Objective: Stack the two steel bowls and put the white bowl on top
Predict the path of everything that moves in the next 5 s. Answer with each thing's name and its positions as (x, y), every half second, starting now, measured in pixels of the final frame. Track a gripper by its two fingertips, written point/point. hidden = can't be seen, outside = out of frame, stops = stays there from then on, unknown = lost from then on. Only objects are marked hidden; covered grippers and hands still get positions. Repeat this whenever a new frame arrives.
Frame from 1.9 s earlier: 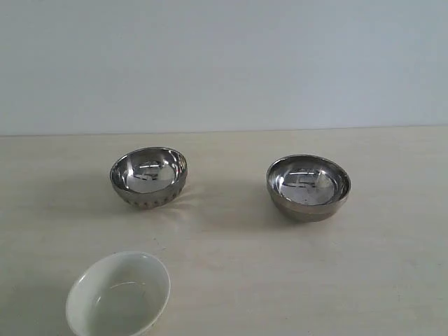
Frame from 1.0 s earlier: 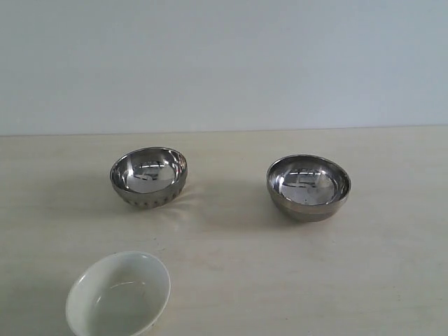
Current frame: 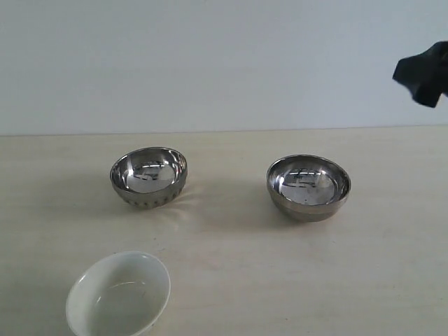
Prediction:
smooth steel bowl: (309, 188) (307, 188) (300, 188) (296, 192) (254, 207) (229, 224) (233, 229) (228, 230) stops
robot's right gripper: (395, 73)/outside (338, 152)/(387, 163) (306, 185)/(343, 191) (324, 189)/(326, 189) (275, 180)/(277, 180) (261, 206)/(263, 206) (261, 213)/(263, 213) (258, 213)/(259, 212) (240, 201)/(266, 195) (156, 151)/(184, 144) (119, 208)/(143, 190)

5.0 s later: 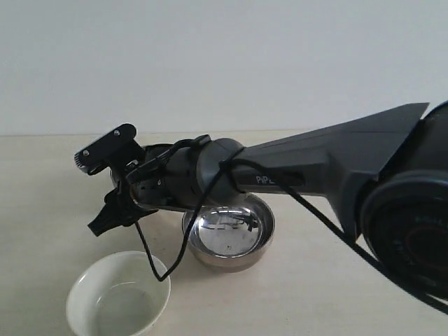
dimpled steel bowl: (148, 177) (149, 174) (149, 171) (148, 170) (135, 177) (136, 160) (170, 154) (215, 196) (227, 213) (227, 217) (227, 218)
robot's right gripper: (119, 208)/(143, 190) (126, 210)/(147, 189) (170, 154)/(198, 152) (158, 177)/(183, 180) (168, 178)/(168, 178) (175, 152)/(176, 152) (205, 133)/(205, 133) (261, 179)/(262, 178) (262, 196)/(262, 196) stops

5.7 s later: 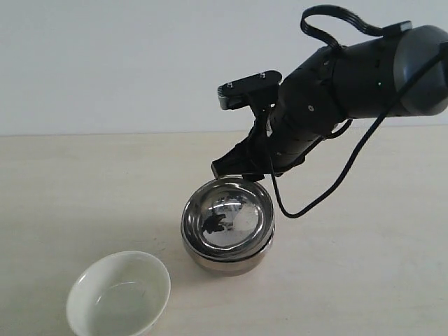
smooth steel bowl: (228, 234) (228, 235) (227, 235) (227, 235) (227, 234) (223, 232) (223, 232) (228, 231) (242, 223) (255, 220) (255, 220)
dimpled steel bowl: (227, 220) (227, 221) (226, 222) (226, 223) (226, 225) (223, 222) (223, 222) (228, 222) (242, 214) (255, 211) (255, 211)
robot's right gripper: (243, 175)/(267, 166) (254, 173)/(255, 173) (255, 187)/(255, 187) (257, 189)/(257, 189) (260, 200)/(260, 200) (256, 190)/(256, 189) (260, 208)/(292, 195) (256, 227)/(283, 217) (277, 209)/(281, 208) (276, 208)/(302, 201) (184, 179)/(212, 161)

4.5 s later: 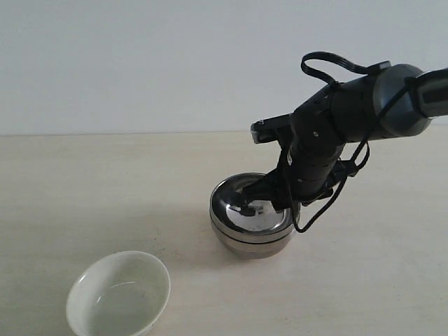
white ceramic bowl: (118, 296) (118, 296) (118, 296) (122, 294) (125, 292) (126, 279) hidden (266, 198) (262, 203) (258, 208) (252, 212)
robot's right gripper: (276, 208)/(302, 201) (184, 179)/(212, 161) outside/(106, 317) outside/(109, 325) outside (83, 282)/(83, 282) (202, 181)/(202, 181) (234, 213)/(235, 213) (229, 221)/(230, 220) (221, 229)/(234, 214) (214, 209)/(233, 189)

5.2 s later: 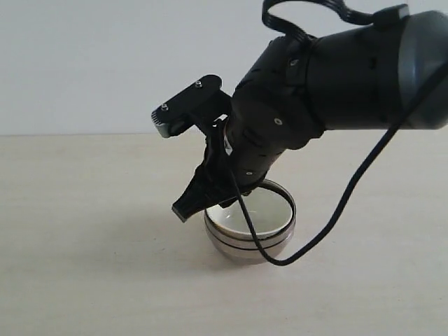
robot's right gripper: (210, 196)/(227, 182) (223, 235)/(223, 235) (217, 235)/(217, 235) (218, 231)/(218, 231) (218, 217)/(219, 217) (277, 152)/(277, 152) (269, 184)/(269, 184) (280, 190)/(280, 190) (283, 198)/(283, 198) (293, 155)/(294, 155) (258, 147)/(259, 147)

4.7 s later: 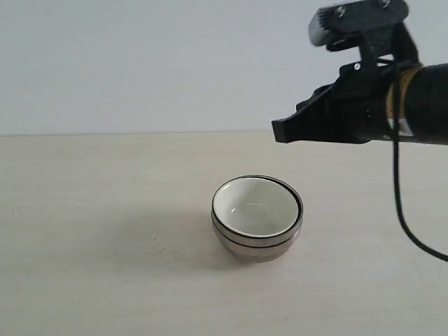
robot's right gripper: (301, 104)/(301, 104) (229, 172)/(230, 171) (211, 196)/(211, 196) (212, 204)/(213, 204) (230, 130)/(231, 130) (387, 15)/(387, 15) outside stops

